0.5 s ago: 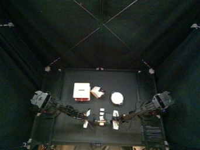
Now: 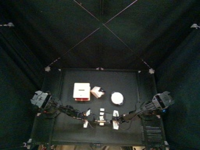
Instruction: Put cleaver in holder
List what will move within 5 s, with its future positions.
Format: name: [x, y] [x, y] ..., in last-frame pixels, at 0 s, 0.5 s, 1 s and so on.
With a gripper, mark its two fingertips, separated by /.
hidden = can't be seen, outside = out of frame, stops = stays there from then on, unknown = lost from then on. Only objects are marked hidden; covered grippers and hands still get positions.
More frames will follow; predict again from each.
wooden toy cleaver: [101, 121] [102, 119] [102, 117] [103, 108] [104, 99] [104, 96] [103, 97] [103, 96] [101, 95] hidden hidden
robot's left gripper: [96, 123]/[96, 123] [96, 121]/[95, 125] [95, 116]/[94, 120] [94, 104]/[94, 105] [93, 87]/[93, 88] [96, 88]/[96, 88] [96, 88]/[97, 89] [97, 89]/[97, 89] [97, 89]/[97, 89] [95, 87]/[95, 87] [89, 85]/[90, 85]
robot's right gripper: [109, 122]/[109, 120] [109, 122]/[109, 120] [109, 120]/[109, 118] [110, 111]/[110, 109] [109, 103]/[111, 101] [109, 99]/[110, 98] [108, 99]/[109, 98] [108, 99]/[109, 97] [107, 99]/[108, 97] stops

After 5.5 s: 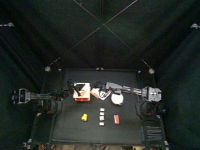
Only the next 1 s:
robot's right gripper: [105, 96]/[106, 94] [103, 95]/[104, 93] [100, 96]/[103, 91]

